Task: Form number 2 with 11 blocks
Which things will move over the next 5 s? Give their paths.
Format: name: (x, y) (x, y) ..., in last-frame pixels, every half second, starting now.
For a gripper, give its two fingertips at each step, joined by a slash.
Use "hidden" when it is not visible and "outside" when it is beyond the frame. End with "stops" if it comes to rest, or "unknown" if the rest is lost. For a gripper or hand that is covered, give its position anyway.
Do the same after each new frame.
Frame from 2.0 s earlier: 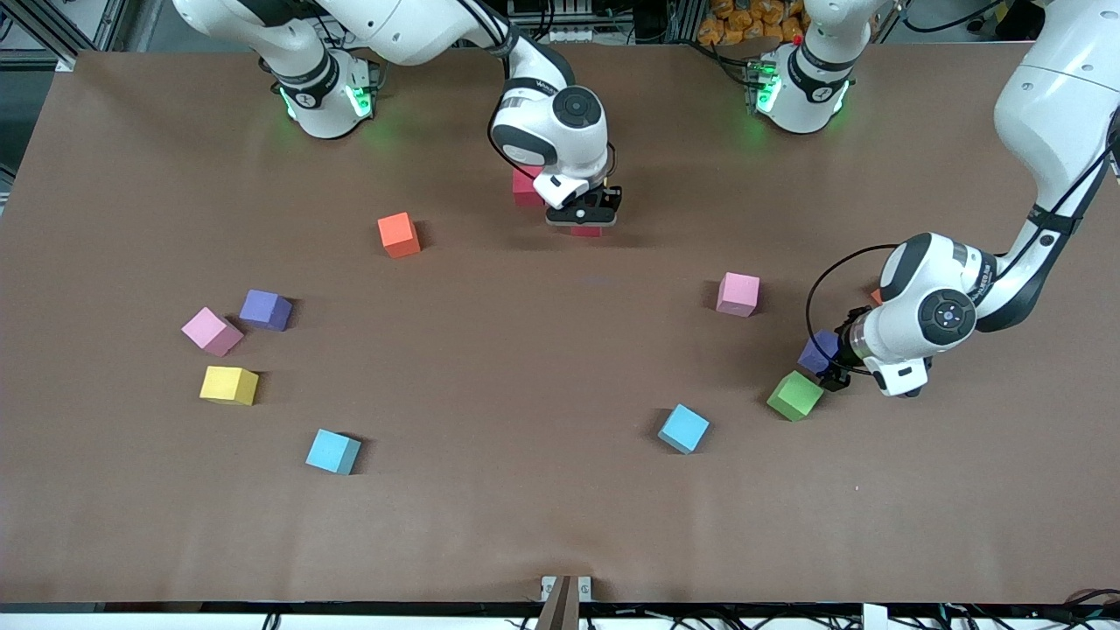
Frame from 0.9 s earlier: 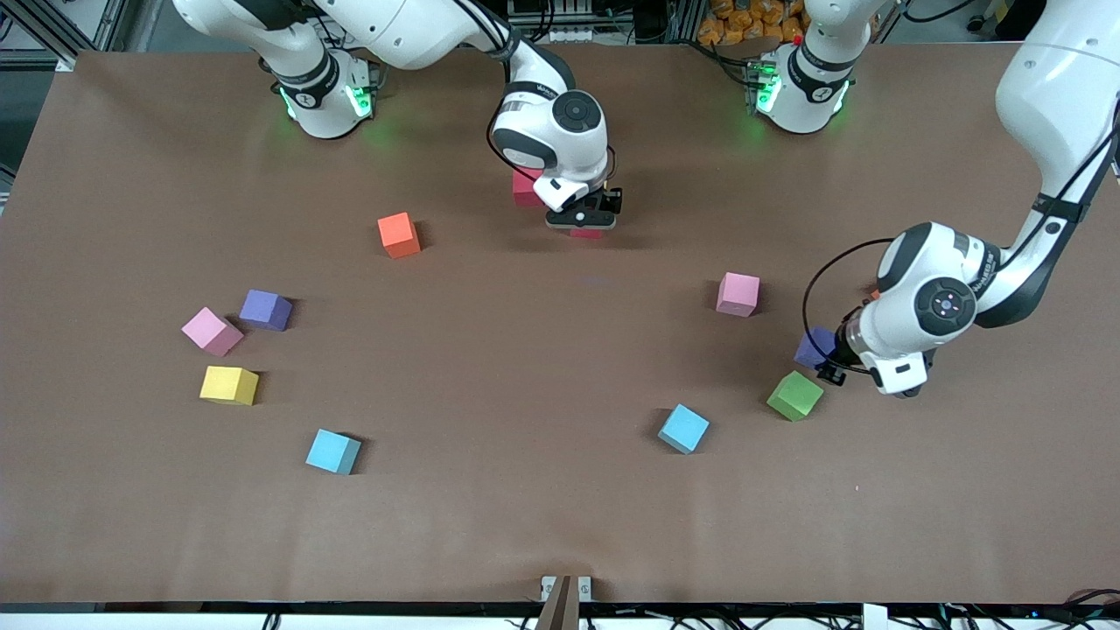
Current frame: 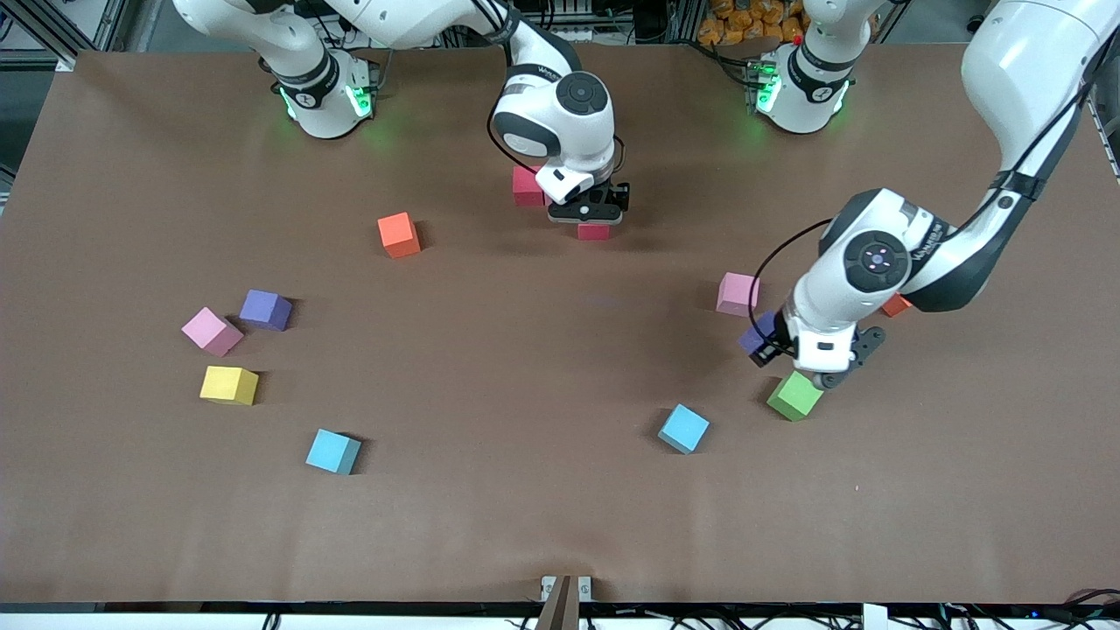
purple block: (761, 338) (723, 326) hidden hidden hidden hidden hidden hidden hidden hidden hidden
robot's left gripper: (761, 358)/(782, 339) (720, 344)/(746, 331) (712, 340)/(739, 329) (656, 317)/(684, 311) (597, 303)/(624, 300) (585, 287)/(612, 286) (582, 268)/(608, 267) (584, 264)/(609, 264) (578, 260)/(603, 259) (572, 258)/(609, 257) (566, 263)/(610, 260)
robot's right gripper: (573, 216)/(610, 217) (563, 218)/(600, 218) (496, 243)/(539, 238) (389, 309)/(433, 298) (279, 353)/(325, 330) (203, 379)/(247, 347) (204, 389)/(247, 357) (189, 406)/(227, 368) (202, 412)/(231, 369) (213, 414)/(228, 367) (215, 415)/(228, 370)

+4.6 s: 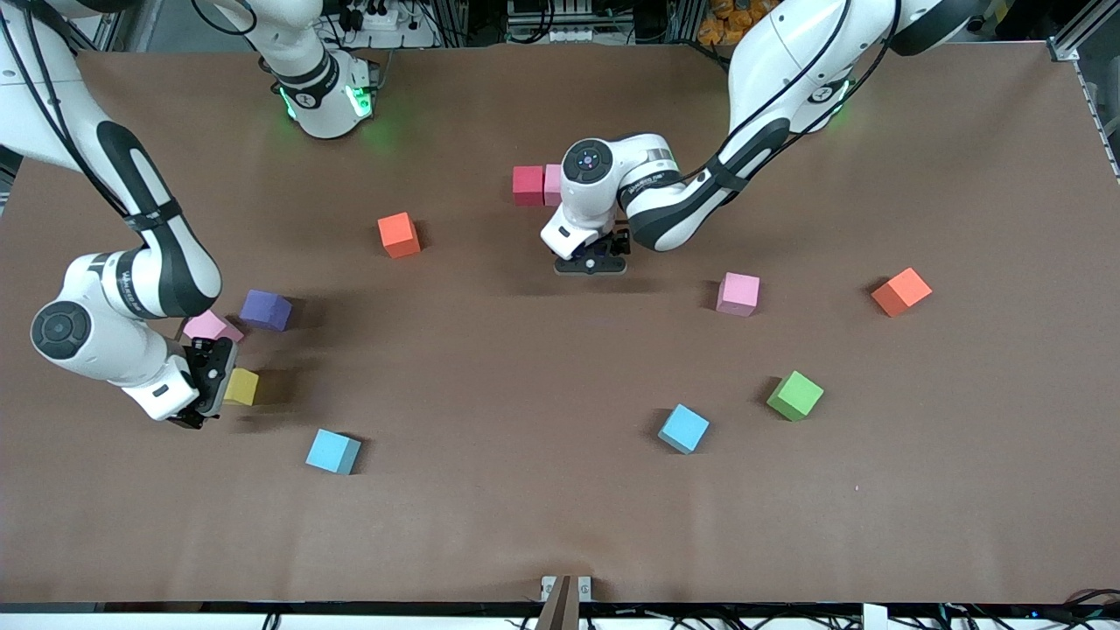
yellow block: (235, 387) (233, 389) (231, 390) hidden hidden (229, 390) (229, 390) (247, 386) (288, 376) (329, 366) (391, 340)
light blue block: (683, 429) (683, 429) (683, 429) (683, 429) (683, 429) (683, 429) (685, 430) (688, 426) (691, 415) (695, 405) (702, 390)
robot's left gripper: (570, 258)/(610, 257) (567, 265)/(612, 262) (610, 319)/(655, 303) (670, 379)/(709, 351) (691, 418)/(727, 386) (677, 437)/(709, 403) (674, 447)/(704, 412) (668, 449)/(698, 415) (671, 444)/(694, 418) (686, 431)/(703, 407) (701, 400)/(717, 376)
robot's right gripper: (212, 415)/(227, 369) (216, 414)/(229, 371) (223, 408)/(229, 389) (258, 401)/(261, 384) (247, 404)/(254, 370) (211, 406)/(225, 359) (205, 414)/(219, 368) (213, 414)/(221, 380) (222, 410)/(227, 384) (273, 392)/(277, 364) (392, 353)/(397, 326)

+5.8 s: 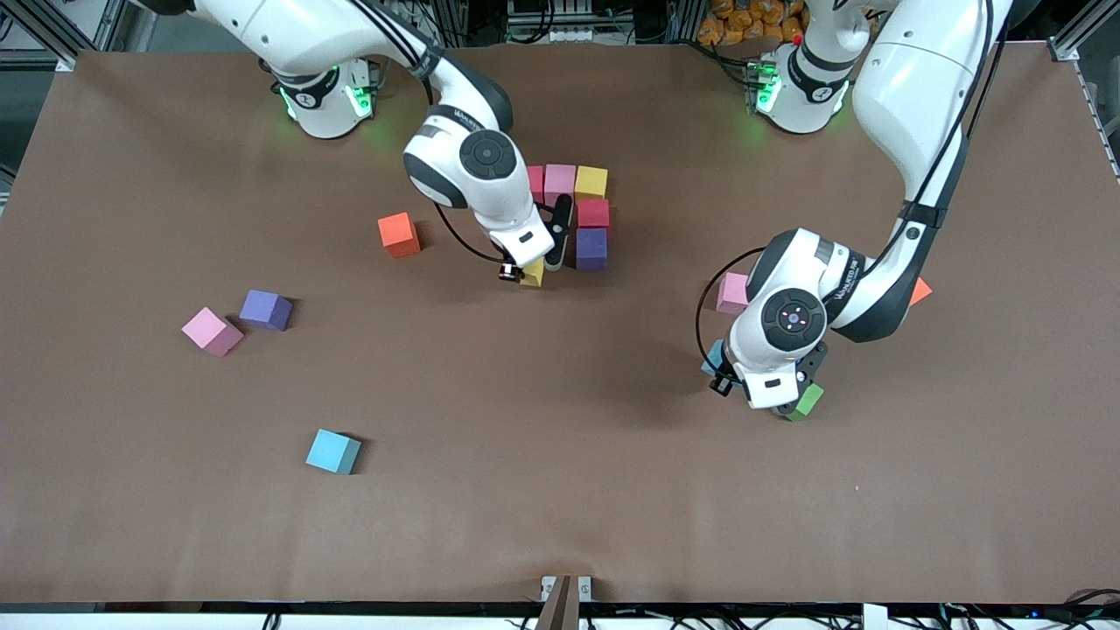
yellow block: (529, 268) (545, 257) (553, 252) stops
robot's right gripper: (518, 277)/(523, 253) (545, 263)/(547, 239) (545, 265)/(547, 242) (547, 262)/(549, 240) (549, 260)/(552, 238) (552, 263)/(554, 241) (552, 263)/(555, 241) (551, 268)/(555, 236) stops

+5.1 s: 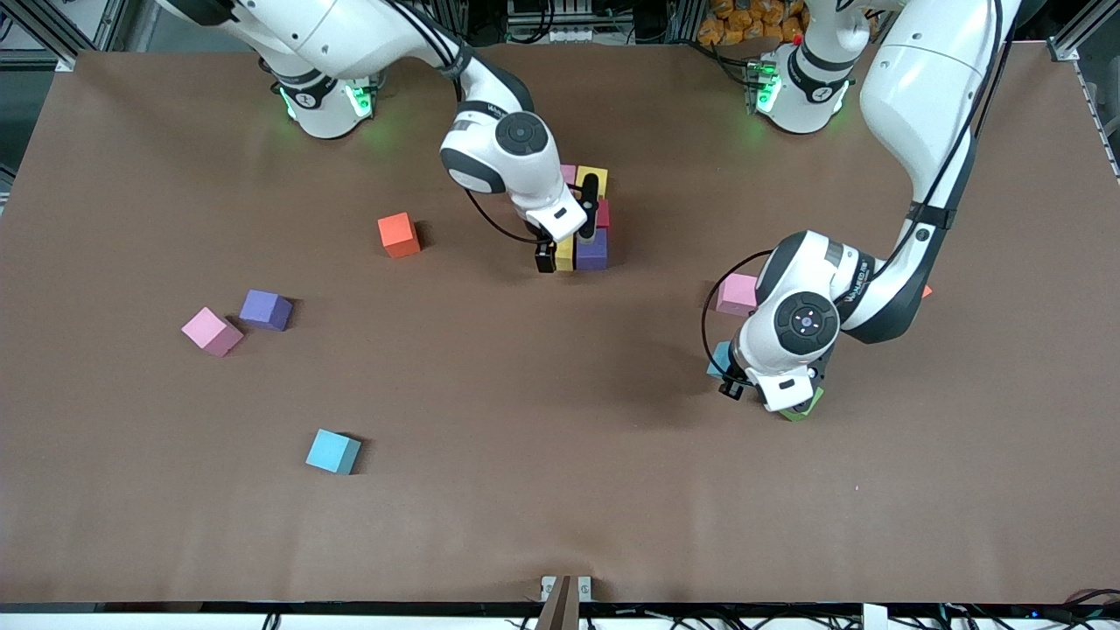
light blue block: (728, 360) (722, 359) (717, 357) (660, 332) (579, 269) (543, 234) (528, 225) (524, 229) (523, 232) (523, 237) (523, 242)
robot's left gripper: (728, 379)/(739, 353) (721, 377)/(732, 351) (718, 376)/(728, 349) (661, 349)/(668, 321) (589, 293)/(593, 266) (541, 240)/(543, 214) (525, 238)/(527, 212) (519, 240)/(520, 215) (520, 243)/(522, 218) (522, 248)/(524, 225) (524, 258)/(525, 234)
robot's right gripper: (550, 269)/(555, 229) (539, 253)/(543, 213) (452, 303)/(472, 262) (312, 373)/(348, 331) (258, 426)/(296, 384) (281, 463)/(313, 418) (285, 473)/(313, 427) (313, 468)/(336, 422) (316, 473)/(339, 427) stops

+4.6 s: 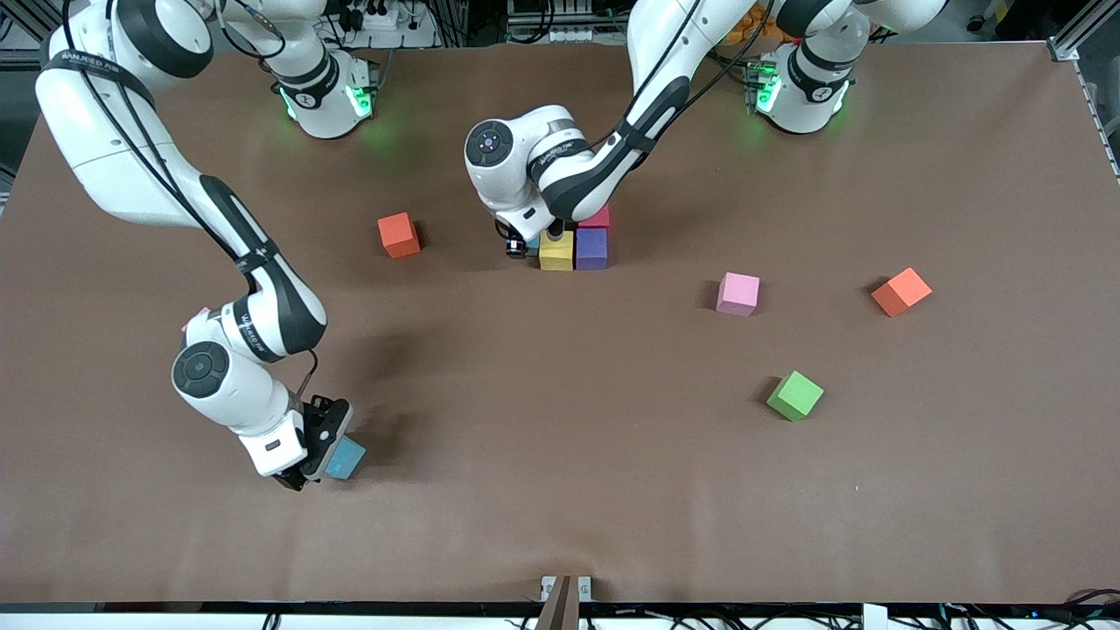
light blue block: (339, 457) (339, 457) (338, 459) (350, 453) (380, 425) (435, 376) (495, 322) (515, 292) (518, 280) stops
robot's left gripper: (522, 249)/(524, 226) (524, 259)/(525, 235) (520, 263)/(522, 224) (513, 258)/(516, 218) (546, 279)/(551, 235) (649, 347)/(653, 297) (737, 354)/(745, 305) (802, 378)/(812, 330) (787, 384)/(806, 343) (786, 395)/(806, 355) (792, 404)/(812, 365)
robot's right gripper: (314, 479)/(338, 433) (315, 478)/(338, 433) (318, 475)/(337, 439) (326, 468)/(342, 442) (359, 429)/(381, 407) (406, 379)/(432, 365) (488, 311)/(515, 306) (498, 287)/(525, 286) (504, 274)/(530, 275) stops

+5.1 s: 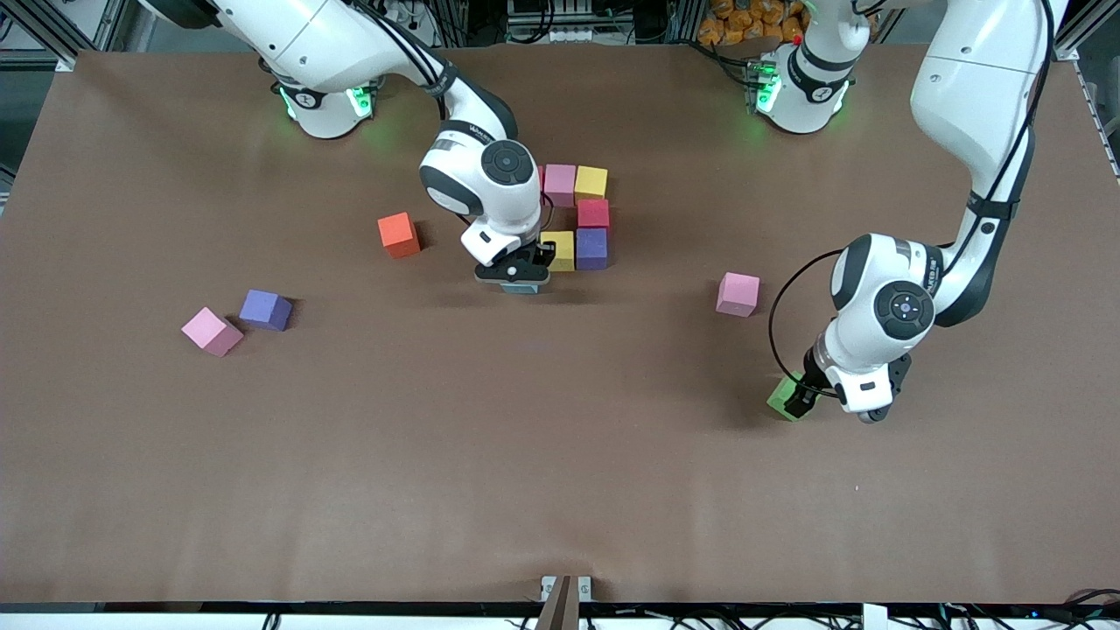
green block: (795, 396) (795, 396) (795, 394) (796, 392) (794, 392) (781, 390) (758, 387) (683, 372) (632, 360) (549, 337) (529, 329)
robot's left gripper: (792, 406)/(812, 366) (789, 413)/(809, 373) (795, 415)/(815, 376) (792, 409)/(806, 384) (793, 409)/(806, 384) (788, 406)/(801, 381) (759, 403)/(773, 378) (672, 384)/(695, 365) (577, 352)/(605, 342) (530, 340)/(559, 335) (511, 329)/(539, 327)
robot's right gripper: (505, 271)/(531, 272) (506, 270)/(532, 270) (506, 269)/(533, 270) (498, 271)/(534, 273) (498, 273)/(534, 274) (501, 268)/(542, 271) (445, 278)/(492, 274) (343, 312)/(389, 295) (271, 340)/(313, 311) (246, 330)/(277, 293) (253, 335)/(269, 292)

